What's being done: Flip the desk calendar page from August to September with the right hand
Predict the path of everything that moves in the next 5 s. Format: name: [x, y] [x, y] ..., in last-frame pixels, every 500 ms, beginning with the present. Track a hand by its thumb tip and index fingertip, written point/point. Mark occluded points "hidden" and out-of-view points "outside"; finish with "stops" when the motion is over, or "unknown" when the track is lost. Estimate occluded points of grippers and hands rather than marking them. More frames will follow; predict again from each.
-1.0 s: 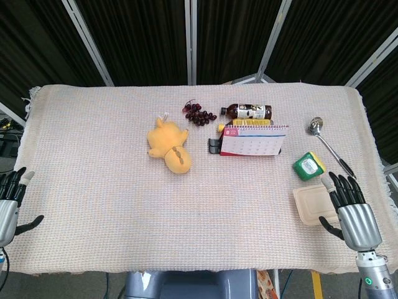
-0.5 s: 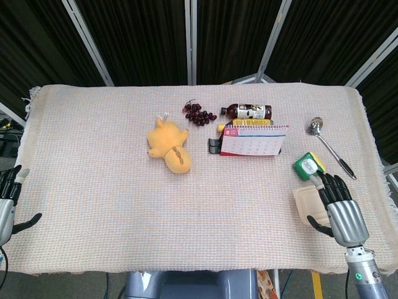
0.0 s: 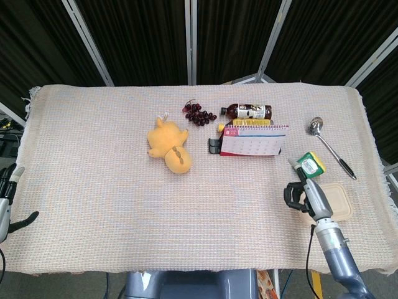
desk calendar: [254, 141] [254, 141] [254, 141] [254, 141] [253, 140] [245, 135] [244, 132] [243, 131] [243, 139] [244, 137] [247, 129]
long black plastic object: [244, 147] [244, 147] [244, 147] [244, 147] [244, 146] [238, 144] stops
left robot hand: [37, 213]/[23, 168] [34, 211]/[18, 167] [35, 211]/[19, 167] [36, 211]/[21, 167] [37, 211]/[22, 167] [37, 211]/[23, 166] [38, 212]/[23, 166] [39, 212]/[24, 167] [38, 212]/[24, 166] [37, 210]/[21, 165] [34, 207]/[16, 162]
right robot hand: [289, 202]/[290, 160] [271, 193]/[272, 156] [267, 190]/[270, 157] [268, 188]/[271, 156] [265, 182]/[269, 150] [252, 175]/[253, 141] [252, 160]/[248, 128] [267, 133]/[266, 111] [268, 131]/[275, 100] [271, 120]/[282, 89] [279, 102]/[298, 68]

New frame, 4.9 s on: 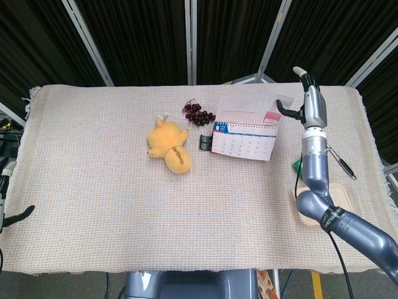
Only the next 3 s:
desk calendar: [247, 130] [248, 125] [246, 123] [246, 123] [246, 123] [244, 131] [244, 139]
left robot hand: [34, 207]/[16, 162] [35, 206]/[17, 161] [35, 206]/[16, 161] [39, 209]/[23, 164] stops
right robot hand: [278, 101]/[295, 69] [284, 105]/[309, 65] [280, 113]/[303, 72] [294, 128]/[303, 92] [274, 147]/[272, 120] [267, 142]/[268, 115] [265, 135]/[270, 100]

